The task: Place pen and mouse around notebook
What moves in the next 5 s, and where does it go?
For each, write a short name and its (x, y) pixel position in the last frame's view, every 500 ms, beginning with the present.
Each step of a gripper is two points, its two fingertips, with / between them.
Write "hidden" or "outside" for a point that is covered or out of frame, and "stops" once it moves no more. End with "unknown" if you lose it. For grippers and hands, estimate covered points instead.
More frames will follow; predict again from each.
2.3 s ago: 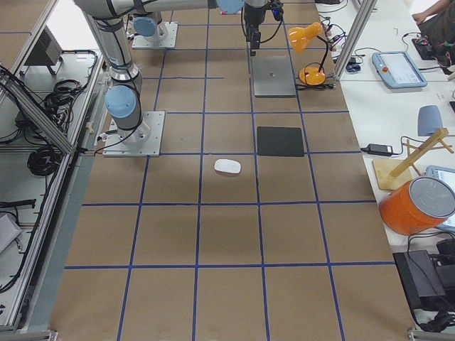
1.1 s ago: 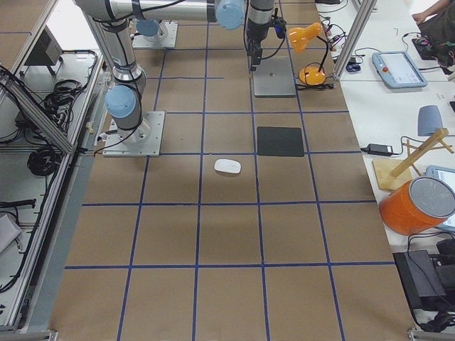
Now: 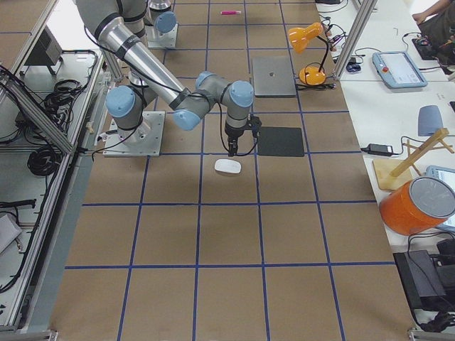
white computer mouse: (227, 166) (227, 166) (227, 166) (227, 166) (236, 159) (246, 150) (256, 141) (273, 136) stops
pink pen: (230, 12) (230, 12) (230, 12) (230, 12) (231, 11) (232, 11) (232, 10) (238, 15) (240, 33) (234, 52) (228, 69)
robot's left gripper: outside (230, 1)/(232, 8) (229, 8)/(230, 14) (229, 11)/(230, 16) (230, 13)/(230, 16) (231, 12)/(231, 14) (232, 10)/(233, 11) (237, 15)/(238, 17) (241, 32)/(243, 33) (234, 54)/(237, 54) (227, 69)/(230, 70)
robot's right gripper: (230, 142)/(231, 156) (229, 150)/(229, 165) (227, 153)/(228, 169) (225, 156)/(225, 172) (225, 158)/(225, 172) (226, 160)/(226, 171) (250, 139)/(251, 149) (272, 131)/(274, 141) (274, 130)/(276, 141) (276, 108)/(280, 123) (256, 71)/(259, 86)

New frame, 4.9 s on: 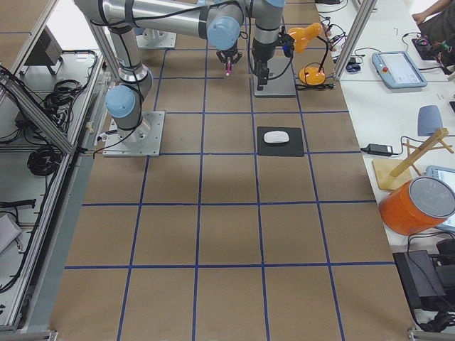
robot's left gripper: (228, 68)/(231, 68) (224, 74)/(227, 74) (223, 72)/(232, 74) (220, 54)/(234, 59) (222, 18)/(228, 27) outside outside stops
robot's right gripper: (258, 75)/(261, 90) (253, 48)/(257, 62) (260, 46)/(265, 59) (256, 46)/(260, 60) stops

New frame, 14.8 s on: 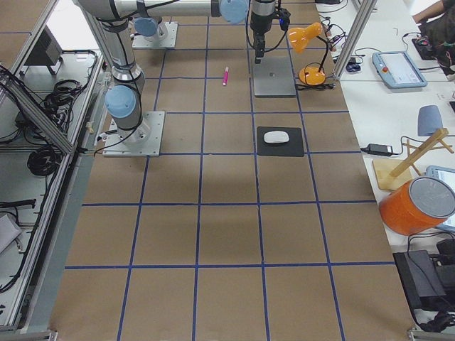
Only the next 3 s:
robot's left gripper: outside outside (232, 15)/(246, 20) (221, 55)/(236, 58) (223, 62)/(238, 64) (231, 28)/(245, 35) outside/(246, 1)

